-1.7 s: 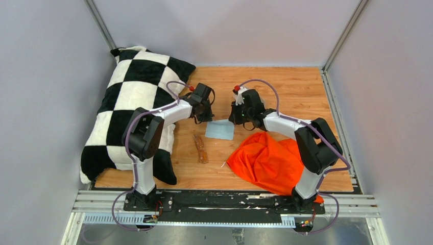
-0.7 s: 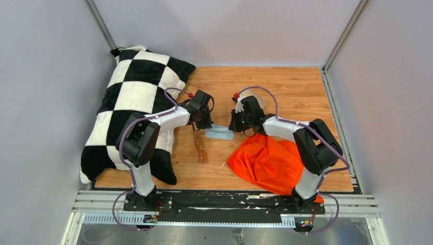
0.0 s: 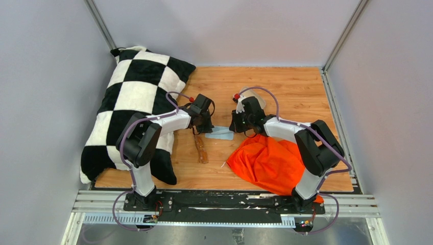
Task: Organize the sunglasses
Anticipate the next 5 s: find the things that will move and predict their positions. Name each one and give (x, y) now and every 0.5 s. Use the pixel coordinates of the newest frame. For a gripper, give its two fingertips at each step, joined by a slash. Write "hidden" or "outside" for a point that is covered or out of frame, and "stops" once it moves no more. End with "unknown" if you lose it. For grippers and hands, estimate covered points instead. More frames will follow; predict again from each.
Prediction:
pink glasses case with beige lining: (250, 99) (250, 99) (250, 99) (250, 99) (250, 101) (249, 104) (236, 110) (226, 113) stops
robot's left gripper: (212, 131)/(212, 131) (209, 132)/(215, 130) (211, 124)/(215, 123) (212, 129)/(216, 128) (206, 118)/(211, 116) (200, 121)/(205, 119) (196, 125)/(201, 123) (193, 126)/(198, 124) (198, 130)/(206, 127) (201, 128)/(209, 126) (202, 128)/(210, 127)
robot's right gripper: (230, 129)/(230, 129) (229, 133)/(232, 132) (227, 131)/(227, 131) (230, 137)/(230, 137) (243, 100)/(249, 100) (236, 102)/(240, 101) (226, 108)/(226, 108) (218, 122)/(222, 118) (225, 128)/(232, 126) (228, 128)/(233, 128) (222, 124)/(225, 124)

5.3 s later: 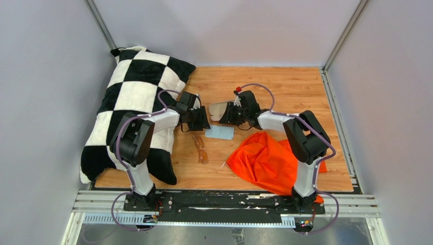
light blue cleaning cloth: (220, 133) (220, 133) (220, 133) (221, 133) (221, 133) (221, 133) (221, 133) (221, 132) (223, 130) (225, 126) (226, 123)
robot's left gripper: (203, 129)/(210, 128) (205, 131)/(212, 130) (208, 132)/(210, 132) (210, 133)/(211, 133) (211, 133)/(211, 133) (211, 133)/(211, 133) (211, 133)/(211, 133) (211, 134)/(211, 134) (214, 131)/(214, 131) (217, 124)/(217, 124) (223, 111)/(224, 111)
robot's right gripper: (220, 122)/(224, 122) (231, 123)/(236, 123) (233, 132)/(238, 134) (230, 133)/(234, 133) (230, 132)/(233, 132) (231, 131)/(236, 131) (231, 131)/(234, 131) (233, 132)/(233, 132) (233, 126)/(233, 126) (234, 123)/(234, 123) (237, 109)/(237, 109)

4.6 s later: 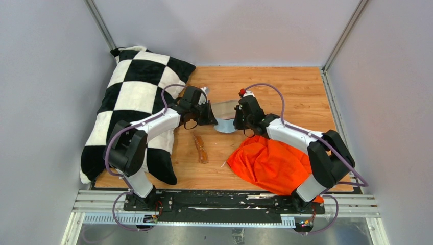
light blue cleaning cloth: (225, 126) (226, 122) (227, 117) (228, 115) (228, 118) (227, 120) (227, 120) (228, 120) stops
robot's left gripper: (217, 123)/(218, 123) (224, 111)/(224, 111) (221, 113)/(221, 113) (219, 115)/(219, 115) (216, 121)/(217, 121) (217, 123)/(217, 123) (216, 123)/(216, 123) (214, 123)/(217, 123) (212, 122)/(217, 122) (206, 125)/(211, 125) (202, 122)/(208, 122)
robot's right gripper: (234, 123)/(234, 123) (237, 108)/(237, 108) (236, 109)/(236, 109) (239, 110)/(239, 110) (238, 113)/(238, 113) (238, 118)/(238, 118) (239, 117)/(239, 117) (239, 117)/(240, 117) (240, 118)/(242, 118) (243, 115)/(248, 115) (238, 122)/(244, 121)

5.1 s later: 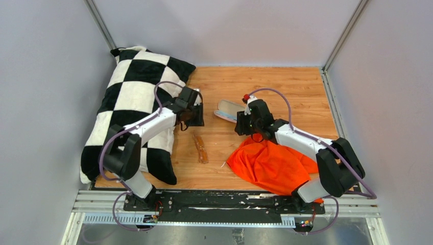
robot's left gripper: (197, 124)/(203, 124) (188, 144)/(201, 141) (198, 151)/(210, 148) (205, 147)/(214, 144) (202, 148)/(211, 145) (200, 147)/(209, 143) (200, 147)/(209, 144) (200, 149)/(209, 146) (200, 148)/(210, 145) (201, 146)/(213, 143) (201, 145)/(210, 141)
robot's right gripper: (236, 129)/(242, 127) (228, 137)/(235, 135) (229, 134)/(236, 131) (244, 122)/(252, 121) (237, 98)/(246, 94) (238, 101)/(244, 98) (238, 108)/(241, 107) (239, 117)/(240, 117) (236, 120)/(237, 120) (247, 119)/(248, 119) (247, 120)/(249, 119)

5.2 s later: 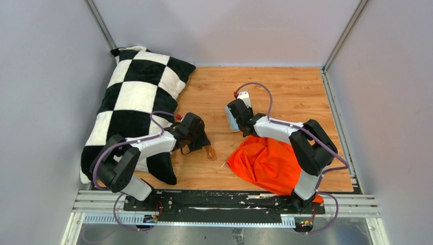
amber sunglasses: (208, 147) (209, 146) (215, 137) (220, 129) (227, 119) (229, 115) (226, 118) stops
robot's left gripper: (201, 147)/(210, 143) (204, 145)/(210, 142) (206, 142)/(209, 141) (215, 125)/(218, 124) (226, 118)/(229, 116) (227, 114)/(229, 113) (225, 117)/(228, 115) (226, 118)/(229, 116) (222, 119)/(230, 114) (218, 118)/(226, 113) (210, 119)/(217, 114)

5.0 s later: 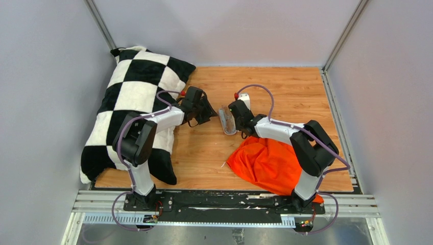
robot's left gripper: (210, 119)/(217, 115) (213, 107)/(220, 103) (217, 102)/(223, 100) (219, 102)/(222, 101) (218, 104)/(222, 103) (220, 106)/(223, 105) (217, 108)/(224, 107) (215, 105)/(223, 103) (208, 120)/(215, 118) (212, 122)/(219, 120) (215, 120)/(221, 118)
robot's right gripper: (241, 123)/(242, 123) (241, 123)/(242, 123) (241, 123)/(242, 123) (241, 123)/(242, 122) (241, 122)/(242, 122) (241, 122)/(242, 122) (241, 123)/(242, 122) (240, 122)/(242, 122) (236, 122)/(243, 121) (234, 118)/(241, 116) (234, 116)/(239, 115)

